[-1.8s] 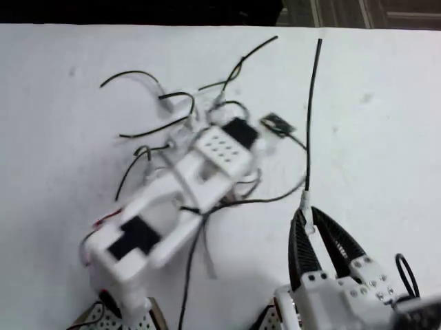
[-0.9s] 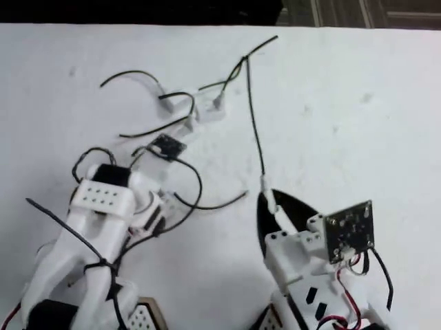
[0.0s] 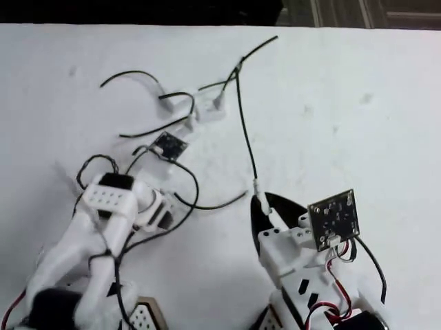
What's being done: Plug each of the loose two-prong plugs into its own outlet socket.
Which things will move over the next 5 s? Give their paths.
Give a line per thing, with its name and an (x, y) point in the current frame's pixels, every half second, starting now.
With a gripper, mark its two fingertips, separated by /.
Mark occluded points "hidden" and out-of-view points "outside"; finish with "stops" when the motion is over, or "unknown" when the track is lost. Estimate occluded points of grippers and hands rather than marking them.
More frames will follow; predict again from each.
white two-prong plug with black cord: (260, 194) (260, 194) (260, 193) (218, 213) (205, 219) (200, 217) (193, 209) hidden hidden hidden hidden
left gripper: (132, 215)/(150, 225) (156, 216)/(172, 228) (143, 211)/(168, 226) (129, 189)/(167, 202) (151, 178)/(189, 196) (135, 179)/(169, 193) (86, 185)/(123, 184) (79, 196)/(115, 197) stops
right gripper: (254, 196)/(265, 192) (254, 196)/(265, 192) (253, 195)/(265, 191) (212, 215)/(222, 207) (189, 215)/(199, 207) (183, 215)/(192, 208) (188, 219)/(196, 211) (186, 222)/(195, 214) (184, 221)/(193, 214) (185, 221)/(194, 214) (184, 217)/(193, 210)

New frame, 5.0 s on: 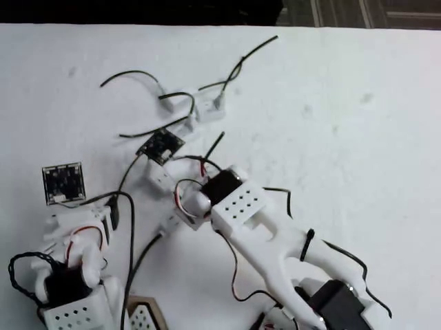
white two-prong plug with black cord: hidden hidden hidden hidden hidden hidden (208, 208) (209, 211) (210, 219) (210, 231) (215, 234)
white outlet socket with inserted plug: (161, 178) (161, 178) (161, 178) (161, 178) hidden hidden (161, 178) (161, 178) (164, 179) (167, 180) (169, 180)
right gripper: (184, 217)/(193, 210) (183, 217)/(192, 209) (183, 218)/(192, 210) (181, 219)/(190, 211) (178, 219)/(187, 211) (176, 217)/(185, 209) (192, 212)/(202, 206) (203, 212)/(213, 206) (203, 217)/(214, 212) (203, 223)/(214, 220) (208, 225)/(218, 222)

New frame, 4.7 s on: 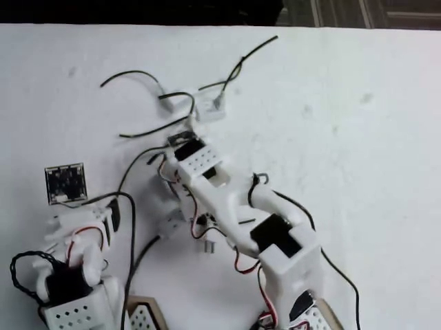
white two-prong plug with black cord: (210, 236) (218, 233) (226, 229) (230, 228) hidden (234, 218) (234, 225) (234, 232) (237, 237) (242, 241) hidden
left gripper: (79, 197)/(116, 198) (81, 192)/(119, 192) (83, 188)/(121, 185) stops
right gripper: (203, 225)/(214, 223) (210, 225)/(221, 221) (218, 225)/(228, 220) (222, 223)/(232, 218) (225, 219)/(235, 214) (229, 219)/(239, 213) (228, 224)/(239, 219) (228, 230)/(239, 225) (230, 234)/(241, 230) (234, 239)/(245, 234) (230, 233)/(240, 228)

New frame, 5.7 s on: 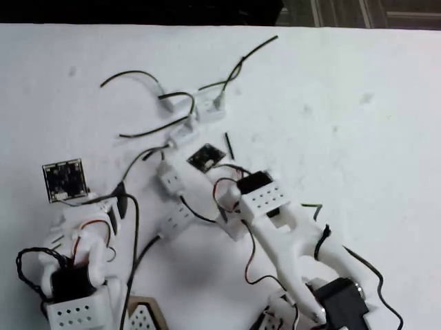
white two-prong plug with black cord: hidden (242, 221) (236, 223) (233, 223) (227, 195) (198, 215) (192, 214) hidden hidden hidden hidden
left gripper: (86, 187)/(122, 182) (87, 187)/(123, 182) (87, 187)/(123, 182) (88, 187)/(124, 182) (98, 174)/(135, 171) (132, 156)/(170, 161) (163, 175)/(200, 192) (143, 171)/(178, 193) (68, 190)/(105, 186) (74, 195)/(110, 193) (74, 195)/(110, 193)
right gripper: (229, 223)/(240, 218) (236, 220)/(247, 215) (229, 222)/(240, 218) (227, 221)/(238, 217) (219, 196)/(230, 191) (187, 206)/(198, 198) (183, 215)/(193, 207) (178, 205)/(188, 198) (178, 205)/(187, 198) (174, 207)/(184, 201) (176, 208)/(185, 202)

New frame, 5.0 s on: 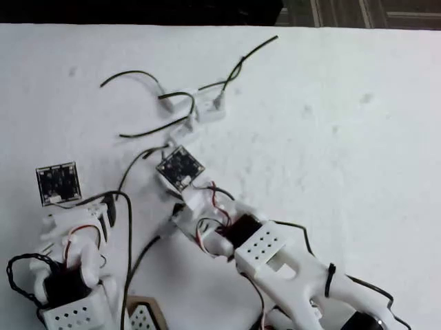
white outlet socket with black cord: (175, 222) (176, 222) (177, 226) (186, 218) (204, 168) (217, 134) stops
left gripper: (74, 195)/(110, 193) (74, 195)/(110, 193) (74, 195)/(110, 193) (74, 195)/(110, 193) (75, 195)/(111, 193) (80, 195)/(114, 193) (90, 197)/(119, 195) (104, 208)/(119, 208) (122, 216)/(129, 217) (134, 222)/(141, 224) (130, 223)/(136, 225)
right gripper: (176, 208)/(185, 202) (179, 211)/(189, 204) (178, 215)/(187, 208) (187, 208)/(197, 201) (206, 162)/(216, 155) (218, 128)/(231, 121) (220, 137)/(239, 127) (237, 185)/(253, 179) (249, 208)/(259, 204) (252, 221)/(262, 218) (254, 228)/(263, 225)

